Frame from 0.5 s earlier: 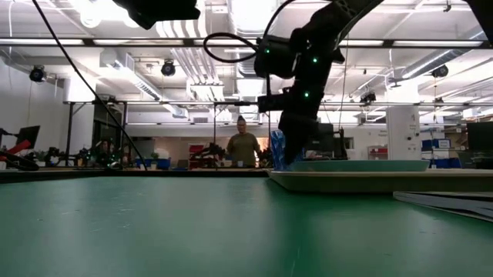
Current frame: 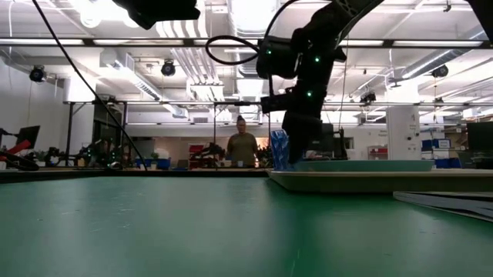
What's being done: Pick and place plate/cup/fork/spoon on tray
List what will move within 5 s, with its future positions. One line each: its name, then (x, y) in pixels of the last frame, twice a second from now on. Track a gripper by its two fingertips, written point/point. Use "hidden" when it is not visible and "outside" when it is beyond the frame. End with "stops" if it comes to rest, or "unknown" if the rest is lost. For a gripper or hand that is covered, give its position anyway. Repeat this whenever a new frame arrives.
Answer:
robot's left gripper: (198, 11)/(195, 1) (198, 11)/(195, 2) (197, 15)/(194, 6) (193, 28)/(189, 24) (167, 38)/(167, 37) (139, 36)/(139, 36) (124, 38)/(124, 37) (121, 38)/(120, 38) (123, 52)/(123, 51) (133, 75)/(133, 74) (135, 92)/(135, 92)
robot's right gripper: (293, 161)/(293, 161) (295, 160)/(295, 160) (298, 114)/(298, 114) (339, 112)/(339, 112) (362, 103)/(362, 103) (373, 91)/(373, 91) (382, 88)/(382, 88) (389, 87)/(389, 87) stops

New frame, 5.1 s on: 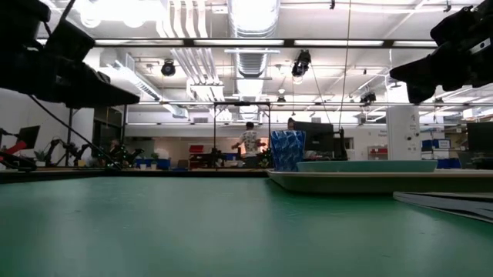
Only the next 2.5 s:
robot's left gripper: (135, 96)/(135, 96) (134, 116)/(134, 116) (131, 136)/(131, 136) (128, 150)/(128, 150) (124, 162)/(124, 162) (121, 171)/(120, 171)

